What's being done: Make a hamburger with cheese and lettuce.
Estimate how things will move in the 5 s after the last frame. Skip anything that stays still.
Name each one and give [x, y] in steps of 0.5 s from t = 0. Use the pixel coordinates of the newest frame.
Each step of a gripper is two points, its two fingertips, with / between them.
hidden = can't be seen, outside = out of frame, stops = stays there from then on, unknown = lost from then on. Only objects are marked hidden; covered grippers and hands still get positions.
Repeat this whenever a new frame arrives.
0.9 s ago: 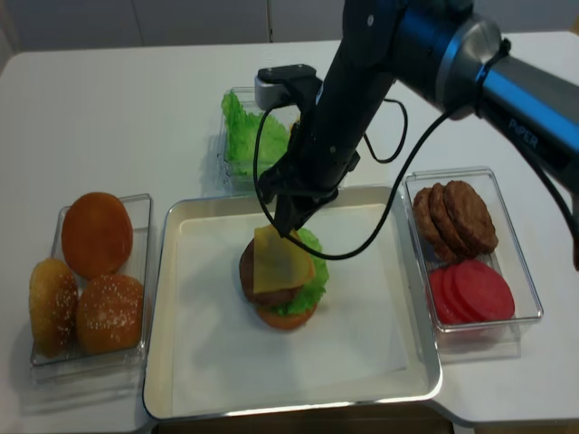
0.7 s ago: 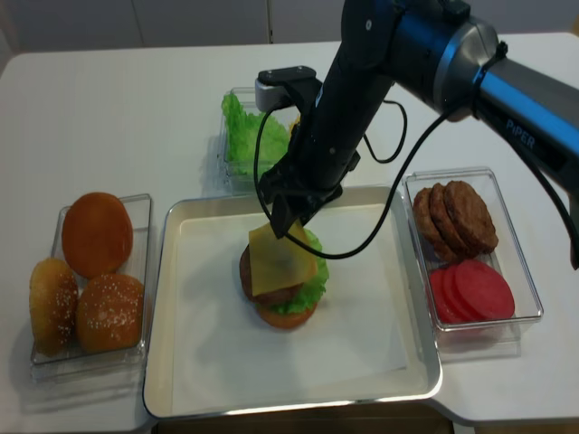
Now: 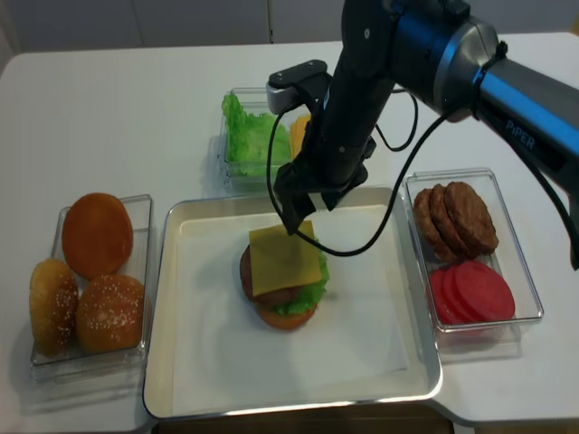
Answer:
black robot gripper: [291, 233]/[330, 210] [310, 216]/[352, 192] [336, 189]/[382, 162] outside outside outside outside outside outside outside outside

